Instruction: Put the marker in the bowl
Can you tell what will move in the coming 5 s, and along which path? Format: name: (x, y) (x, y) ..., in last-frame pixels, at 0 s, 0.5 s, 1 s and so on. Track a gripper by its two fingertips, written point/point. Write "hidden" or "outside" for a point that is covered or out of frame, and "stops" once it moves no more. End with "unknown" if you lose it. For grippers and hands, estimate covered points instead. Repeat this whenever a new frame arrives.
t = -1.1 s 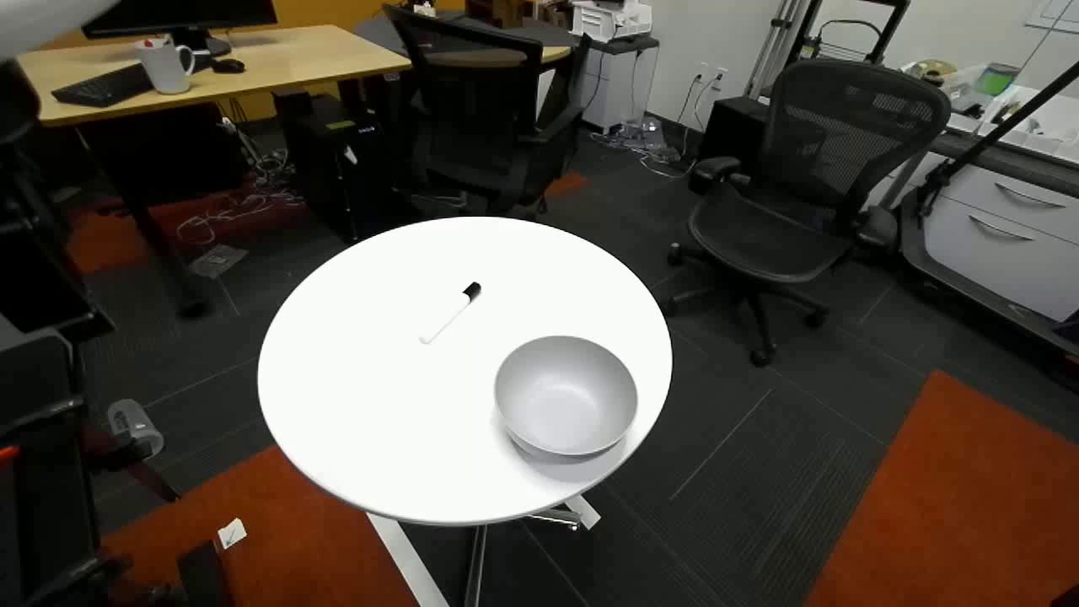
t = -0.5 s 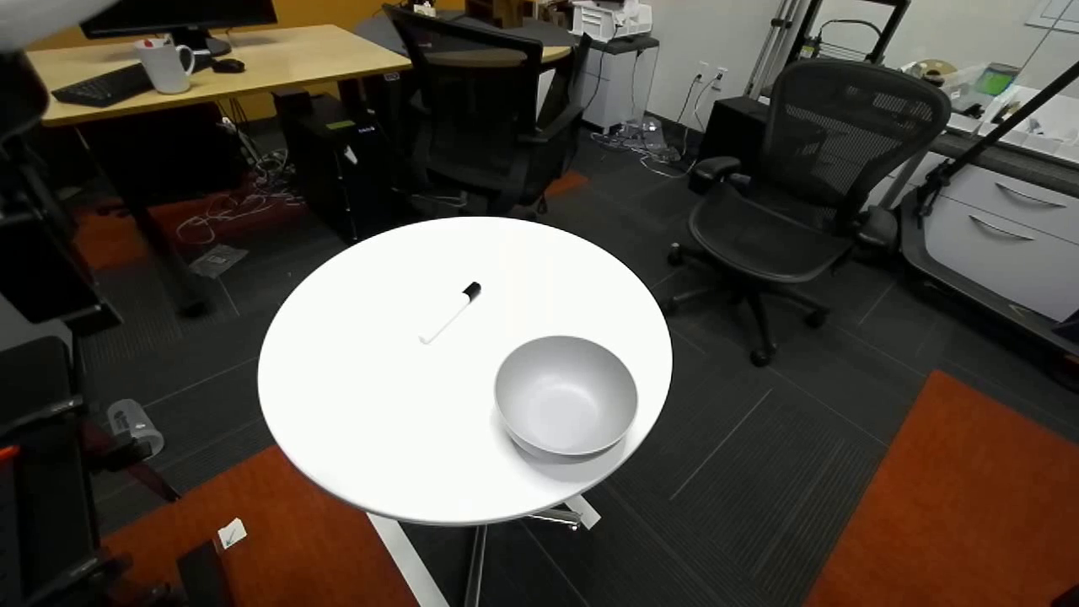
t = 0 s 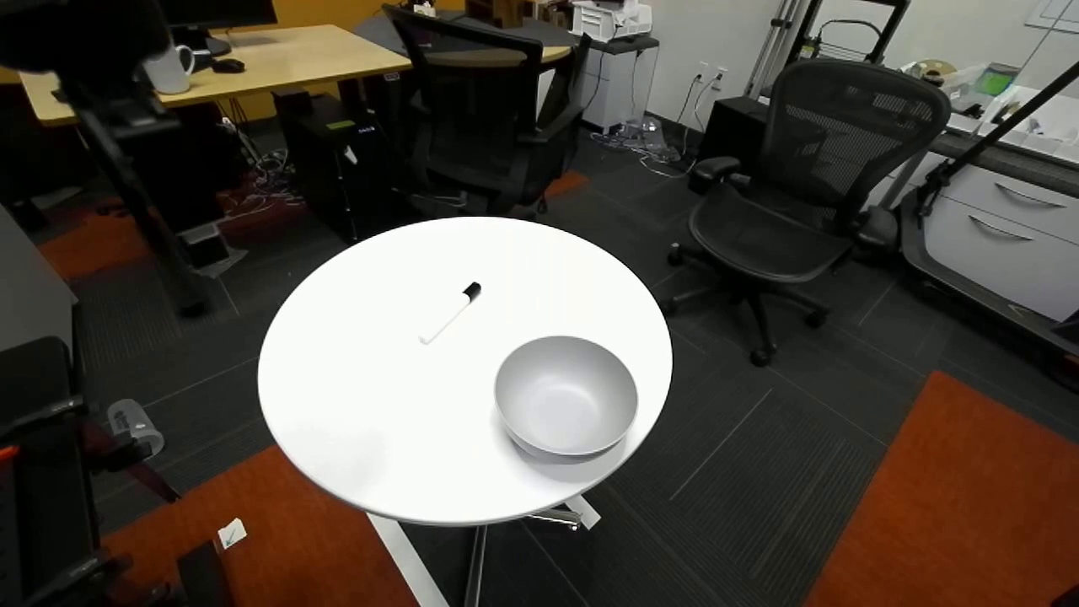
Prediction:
white marker with black cap: (450, 314) (450, 314) (450, 314) (450, 314) (450, 314) (450, 314) (450, 314) (462, 305) (497, 300) (546, 316) (577, 338)
gripper: (215, 257)/(162, 193) (371, 254)/(314, 217) (453, 280)/(400, 255) (484, 286)/(435, 264) (491, 304)/(445, 282) (487, 312)/(442, 290) (477, 317)/(446, 301) (473, 310)/(463, 305) (520, 267)/(509, 263) (598, 269)/(584, 266) (608, 334)/(595, 328)

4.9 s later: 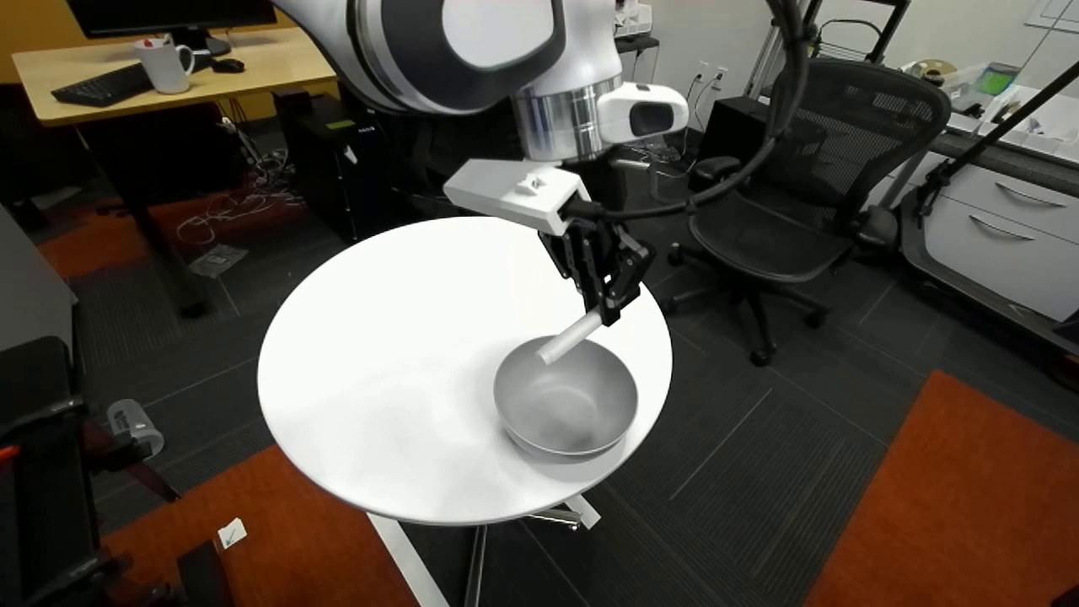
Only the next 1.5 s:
white marker with black cap: (582, 327) (564, 368) (553, 396) (555, 398)
gripper: (612, 317)/(598, 312) (594, 362)/(582, 355) (598, 370)/(563, 347) (605, 371)/(553, 336)

